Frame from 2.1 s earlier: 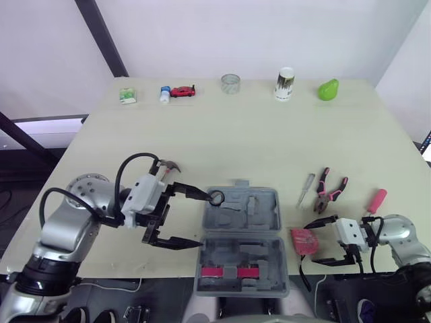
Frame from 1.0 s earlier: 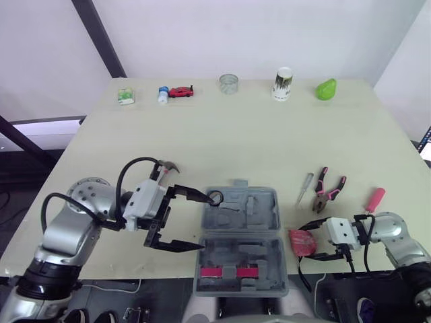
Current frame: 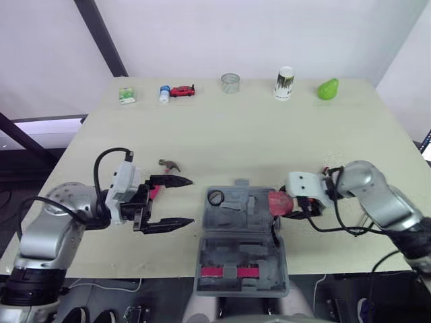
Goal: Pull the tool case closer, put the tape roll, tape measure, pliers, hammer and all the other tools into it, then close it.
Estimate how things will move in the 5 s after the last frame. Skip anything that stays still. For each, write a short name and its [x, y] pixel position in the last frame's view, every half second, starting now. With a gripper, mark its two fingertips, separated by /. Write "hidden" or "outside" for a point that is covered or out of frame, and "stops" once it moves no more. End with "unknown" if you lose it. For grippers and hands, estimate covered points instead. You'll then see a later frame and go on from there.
pink tape measure: [281, 203] [275, 203] [270, 203] [264, 203] stops
left gripper: [194, 182]/[195, 220] [193, 182]/[194, 219] [191, 182]/[193, 218] [190, 182]/[192, 217] [190, 183]/[192, 219] [190, 185]/[192, 221] [189, 185]/[190, 221] [188, 184]/[189, 219] [186, 185]/[190, 219] [142, 198]/[158, 219] [96, 215]/[122, 223]
right gripper: [280, 191]/[280, 215] [274, 193]/[273, 215] [268, 194]/[267, 215] [261, 196]/[260, 215] [269, 184]/[265, 206] [268, 180]/[264, 197] [263, 185]/[259, 199] [261, 191]/[258, 204] [260, 196]/[258, 210] [327, 202]/[319, 212] [393, 224]/[383, 231]

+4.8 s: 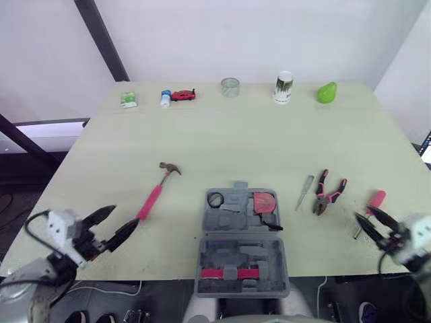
pink and black pliers: [328, 192] [328, 192] [328, 192] [327, 192] [327, 192] [326, 191] [328, 186] [330, 182] [307, 186] [257, 202] [240, 215]
left gripper: [116, 206]/[139, 219] [67, 229]/[96, 230] [106, 182]/[132, 192] [143, 172]/[162, 192] [180, 162]/[192, 192] [217, 152]/[222, 192] [216, 159]/[219, 199] [215, 165]/[217, 205] [203, 170]/[203, 210] [179, 174]/[177, 213] [167, 186]/[166, 223]
right gripper: [367, 206]/[355, 214] [430, 252]/[425, 256] [393, 196]/[364, 197] [369, 197]/[346, 197] [345, 198]/[328, 197] [322, 199]/[310, 196] [329, 195]/[319, 194] [335, 191]/[328, 192] [319, 191]/[314, 196] [273, 197]/[272, 209] [253, 211]/[253, 218]

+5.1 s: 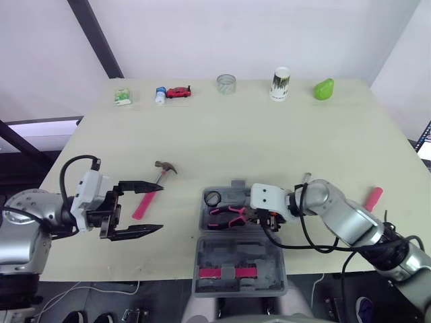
pink and black pliers: [236, 217] [227, 218] [229, 219] stops
left gripper: [164, 188]/[164, 225] [163, 188]/[162, 227] [166, 187]/[165, 226] [166, 186]/[166, 225] [166, 188]/[166, 226] [165, 191]/[166, 228] [160, 189]/[167, 222] [119, 196]/[137, 216] [105, 214]/[123, 233] [120, 228]/[133, 252] [173, 235]/[174, 242]
right gripper: [249, 213]/[249, 220] [238, 215]/[238, 221] [237, 214]/[238, 231] [224, 201]/[236, 219] [223, 206]/[228, 216] [222, 211]/[222, 213] [235, 194]/[236, 197] [324, 191]/[322, 194] [368, 209]/[360, 218] [363, 210]/[348, 231] [312, 221]/[307, 234]

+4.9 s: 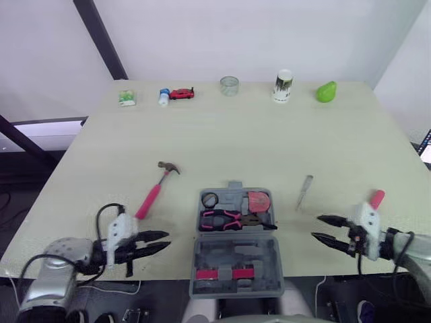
pink tape measure: [258, 201] [258, 201] [258, 201] [258, 201] [258, 201] [258, 201] [257, 195] [257, 189] [257, 184] [256, 181] [255, 180]
pink and black pliers: [230, 221] [230, 221] [230, 221] [230, 221] [230, 221] [230, 221] [230, 213] [231, 206] [230, 199] stops
grey tool case: [235, 242] [235, 242] [235, 242] [235, 242] [235, 242] [235, 242] [236, 233] [236, 225] [234, 217] [235, 214] [235, 214]
left gripper: [169, 233]/[171, 242] [187, 240]/[187, 242] [185, 236]/[185, 238] [187, 235]/[187, 237] [189, 236]/[189, 238] [201, 235]/[201, 236] [203, 227]/[203, 228] [204, 219]/[204, 220] [203, 210]/[203, 212] stops
right gripper: [317, 217]/[311, 233] [291, 234]/[291, 236] [279, 231]/[279, 233] [271, 232]/[271, 234] [270, 232]/[270, 234] [268, 232]/[268, 233] [267, 225]/[267, 226] [267, 217]/[267, 218] [265, 211]/[265, 212] [265, 208]/[265, 209] [264, 206]/[264, 207]

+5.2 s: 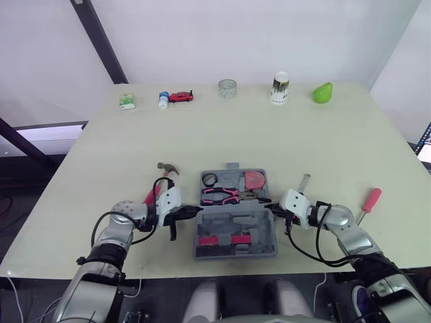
clear tester screwdriver: [305, 190] [305, 190] [305, 190] [305, 190] [305, 190] [305, 190] [305, 190] [305, 190] [307, 189] [309, 188] [308, 209]
left gripper: [203, 208]/[203, 209] [203, 208]/[203, 209] [199, 208]/[199, 209] [173, 211]/[177, 213] [123, 221]/[139, 224] [73, 231]/[101, 236] [118, 200]/[139, 217] [180, 175]/[189, 208] [188, 174]/[196, 209] [196, 173]/[202, 210] [200, 176]/[203, 217]
right gripper: [264, 205]/[264, 207] [265, 205]/[265, 207] [274, 206]/[274, 207] [307, 212]/[303, 213] [369, 228]/[355, 231] [430, 244]/[407, 248] [385, 217]/[358, 220] [314, 195]/[295, 192] [313, 195]/[302, 194] [313, 196]/[308, 196] [312, 216]/[309, 218]

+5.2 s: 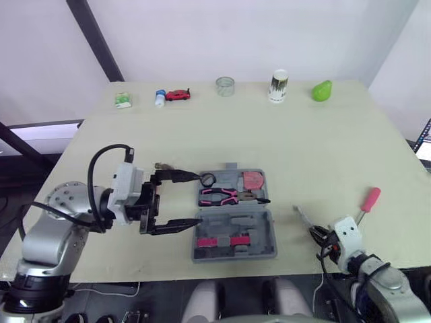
clear tester screwdriver: [307, 220] [280, 219] [253, 218] [232, 218] [222, 218] [219, 218] stops
left gripper: [201, 178]/[203, 220] [181, 185]/[183, 225] [161, 192]/[163, 230] [150, 195]/[152, 232] [152, 193]/[153, 229] [154, 193]/[155, 229] [156, 193]/[156, 229] [158, 193]/[158, 230] [158, 195]/[158, 231] stops
right gripper: [312, 227]/[309, 229] [286, 223]/[284, 225] [260, 218]/[259, 222] [240, 216]/[240, 219] [229, 216]/[229, 219] [225, 215]/[225, 218] [223, 213]/[223, 217] [221, 212]/[221, 216] stops

